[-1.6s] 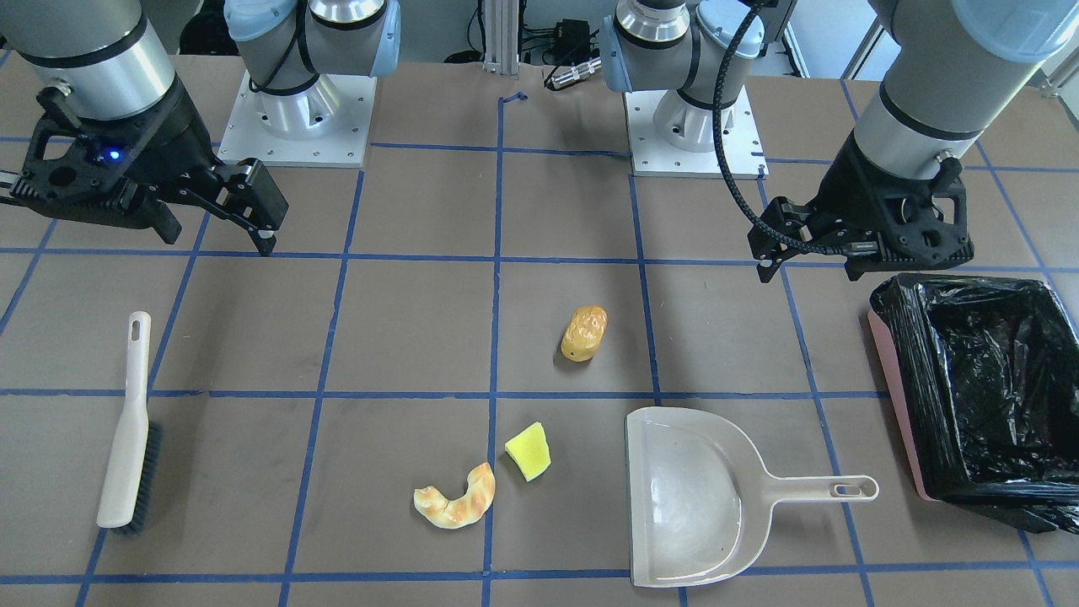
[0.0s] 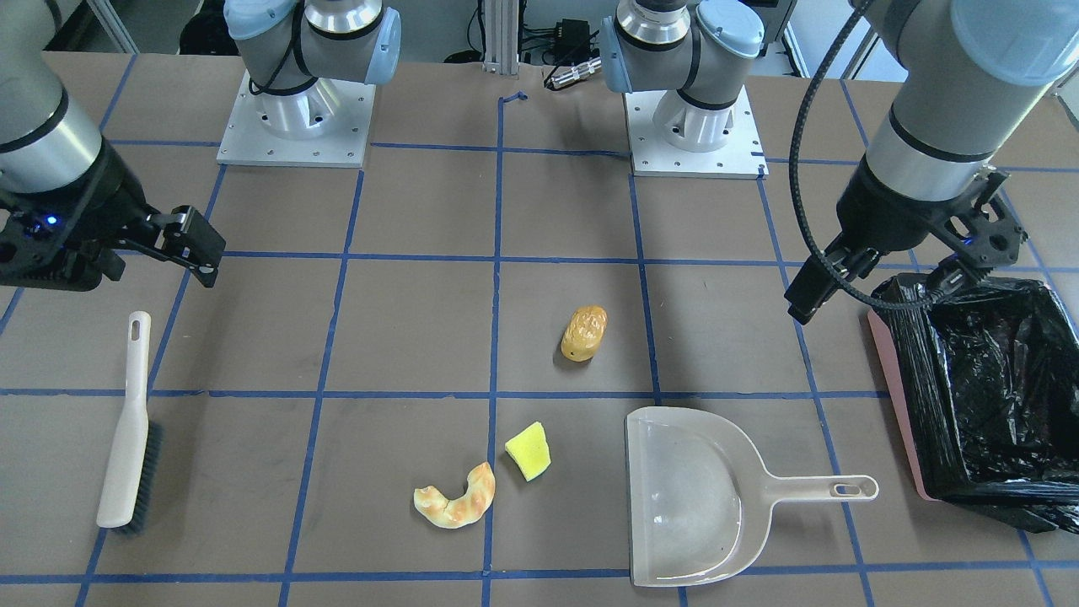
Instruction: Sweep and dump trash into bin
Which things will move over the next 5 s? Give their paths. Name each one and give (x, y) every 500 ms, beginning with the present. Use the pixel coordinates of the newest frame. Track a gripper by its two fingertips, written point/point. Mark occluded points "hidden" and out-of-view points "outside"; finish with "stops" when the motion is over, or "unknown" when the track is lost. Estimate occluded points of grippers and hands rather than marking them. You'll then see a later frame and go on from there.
white hand brush: (130, 430) (130, 430) (130, 430) (130, 430) (130, 430) (130, 430) (136, 429) (137, 429) (113, 430) (176, 426) (258, 422)
white dustpan: (725, 494) (725, 494) (725, 494) (725, 494) (725, 494) (725, 494) (730, 502) (729, 505) (699, 485) stops
robot's left gripper: (852, 277)/(797, 318) (861, 320)/(839, 382) (847, 398)/(850, 469) (824, 454)/(833, 526) (822, 470)/(830, 540) (813, 468)/(820, 537) (808, 486)/(812, 520) (823, 503)/(828, 528) (784, 480)/(787, 505) (782, 458)/(785, 482) (770, 465)/(774, 489)
robot's right gripper: (212, 279)/(126, 272) (167, 306)/(86, 311) (166, 318)/(90, 335) (166, 329)/(95, 344) (166, 331)/(108, 342) (167, 332)/(114, 341) (159, 334)/(128, 339) (153, 333)/(133, 336) (135, 328)/(113, 330) (185, 312)/(163, 312) (299, 310)/(278, 308)

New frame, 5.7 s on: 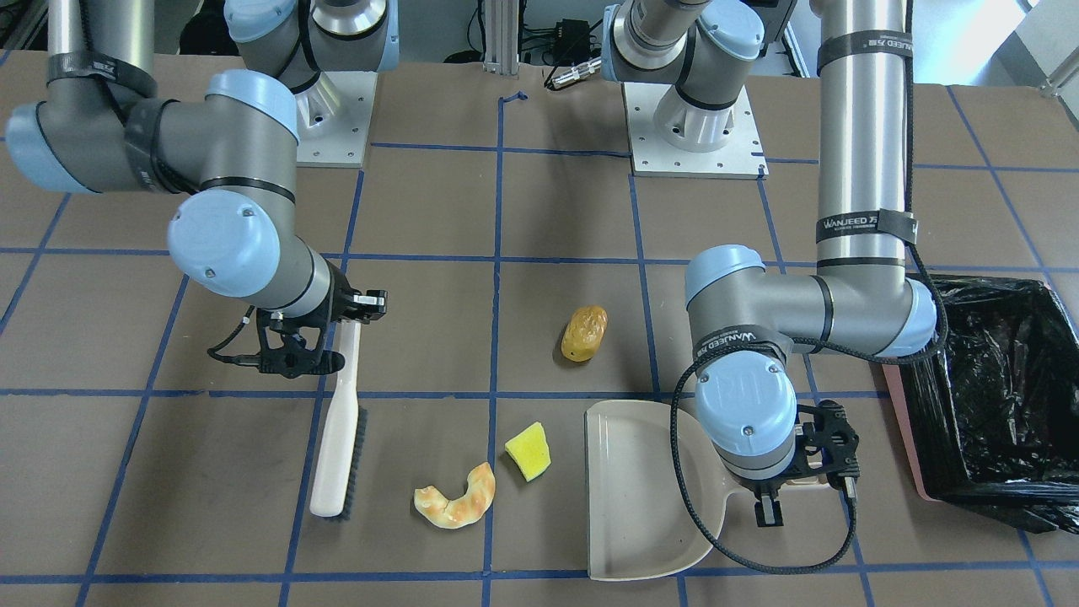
white hand brush: (341, 423) (421, 435) (502, 447) (543, 458) (569, 467) (553, 459) (536, 452) (534, 456) (536, 464) (538, 472) (433, 434)
yellow sponge piece: (528, 450) (544, 442) (560, 434) (569, 440) (575, 453) (574, 467) (573, 482) (584, 489) (598, 494) (611, 499) (606, 492)
curved croissant: (455, 499) (500, 497) (545, 495) (581, 493) (612, 491) (612, 491) (612, 491) (624, 492) (639, 494) (653, 496) (646, 489)
robot's right gripper: (365, 316)/(346, 316) (432, 342)/(413, 344) (505, 351)/(489, 355) (575, 350)/(559, 353) (592, 356)/(575, 356) (514, 353)/(496, 351) (544, 347)/(527, 347) (604, 355)/(587, 354) (613, 362)/(596, 360) (575, 364)/(557, 362) (477, 329)/(457, 326)

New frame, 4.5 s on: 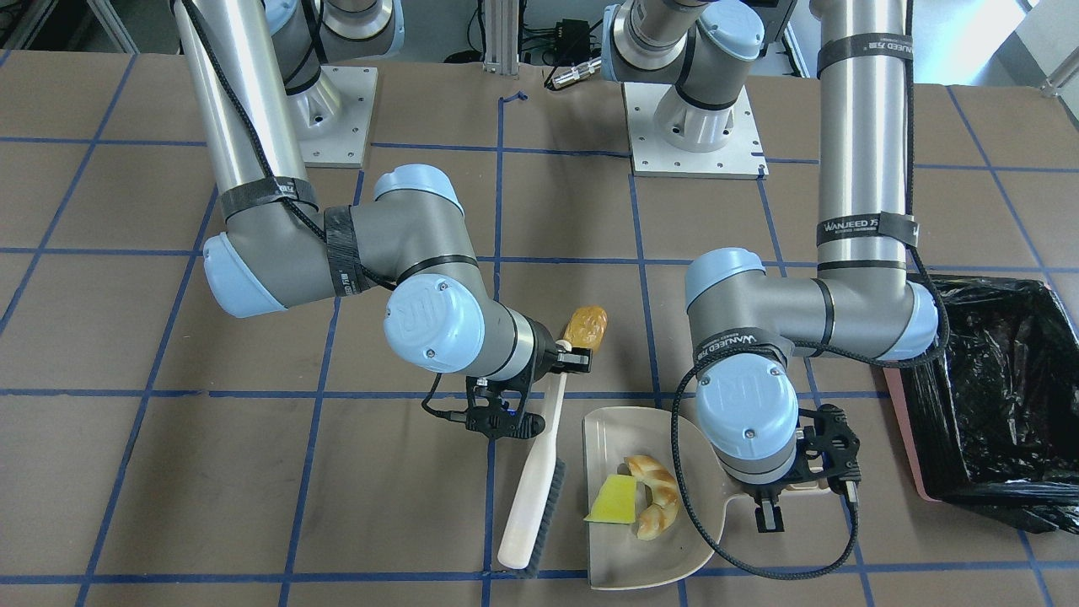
white hand brush: (538, 472) (429, 432) (409, 366) (430, 327) (485, 324) (541, 320) (560, 326) (557, 337) (514, 348) (403, 360) (275, 401)
white dustpan: (691, 496) (679, 487) (697, 440) (707, 399) (699, 371) (692, 344) (690, 336) (691, 339) (695, 342) (704, 347) (849, 331)
golden potato: (583, 332) (583, 332) (583, 332) (586, 334) (593, 336) (599, 339) (615, 352) (636, 371) (652, 386) (659, 396) (815, 376)
yellow sponge piece: (612, 499) (606, 492) (629, 447) (643, 408) (641, 382) (640, 357) (651, 353) (671, 363) (687, 372) (698, 379) (853, 360)
curved croissant: (654, 496) (645, 488) (668, 443) (681, 403) (677, 377) (673, 350) (676, 344) (683, 349) (692, 354) (703, 359) (851, 341)
robot's left gripper: (763, 475)/(767, 500) (755, 471)/(759, 496) (784, 440)/(787, 463) (783, 375)/(786, 396) (768, 326)/(772, 345) (758, 308)/(764, 326) (759, 310)/(765, 328) (761, 312)/(767, 330) (764, 319)/(770, 337) (790, 321)/(798, 342) (943, 311)/(954, 335)
robot's right gripper: (572, 364)/(554, 362) (472, 326)/(453, 324) (437, 261)/(419, 258) (467, 223)/(450, 221) (517, 209)/(502, 207) (569, 222)/(554, 221) (633, 250)/(617, 250) (625, 250)/(608, 250) (546, 252)/(528, 252) (410, 253)/(390, 254) (259, 285)/(238, 285)

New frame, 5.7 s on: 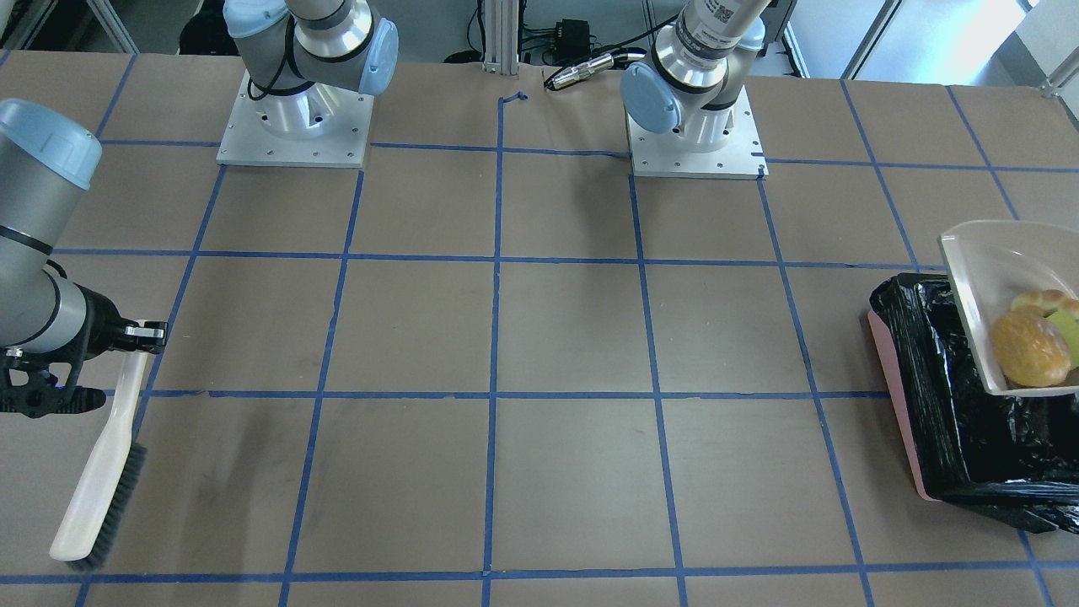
white dustpan: (1045, 309) (1064, 368) (1077, 408) (1077, 400) (1077, 393) (1043, 379) (997, 362) (922, 384) (816, 445) (732, 490) (717, 487)
golden potato: (1028, 347) hidden hidden hidden (954, 423) hidden hidden hidden hidden hidden hidden
yellow sponge piece: (1066, 334) hidden hidden hidden (981, 438) stops
curved croissant: (1054, 315) hidden hidden hidden (949, 361) hidden hidden hidden hidden hidden hidden
robot's left gripper: outside outside outside outside outside outside outside (978, 379)/(987, 405) (853, 448)/(859, 473) (809, 489)/(813, 514) (793, 493)/(797, 518)
robot's right gripper: (158, 345)/(136, 344) (138, 355)/(116, 355) (144, 358)/(123, 358) (145, 357)/(122, 357) (143, 353)/(78, 352) (83, 292)/outside (89, 209)/outside (211, 211)/(118, 197) (280, 221)/(191, 205) (285, 238)/(197, 223) (283, 247)/(194, 233)

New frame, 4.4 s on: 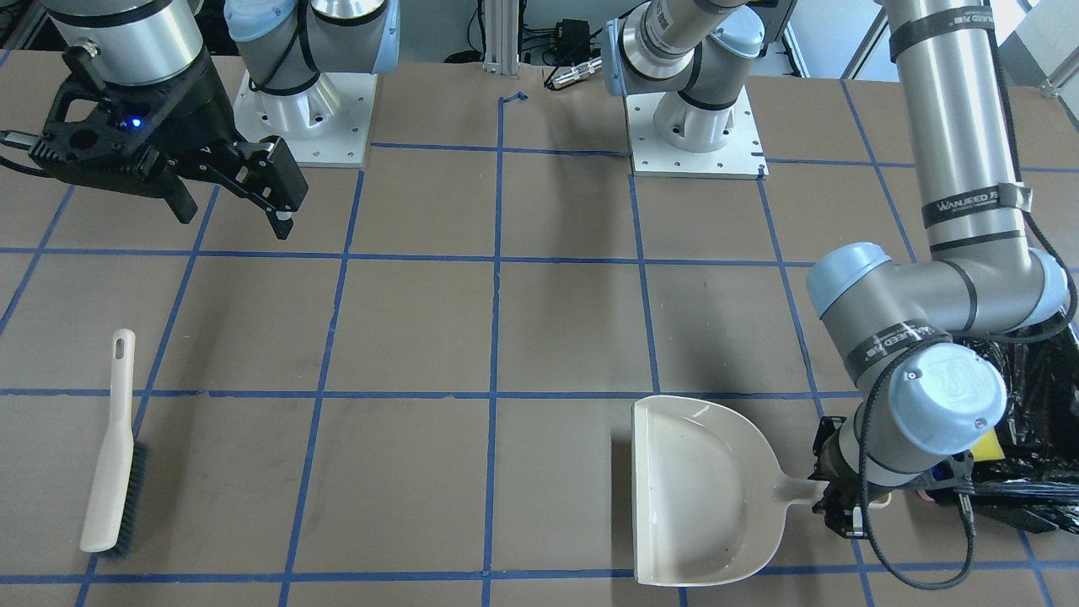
white dustpan: (735, 491) (720, 488) (705, 485) stops
robot's left gripper: (817, 484)/(821, 509) (796, 494)/(800, 519) (780, 482)/(783, 506) (784, 483)/(787, 507) (790, 482)/(792, 506) (792, 483)/(794, 508) (795, 476)/(798, 507) (805, 428)/(800, 464) (858, 343)/(812, 384) (807, 311)/(737, 338) (782, 260)/(706, 270)

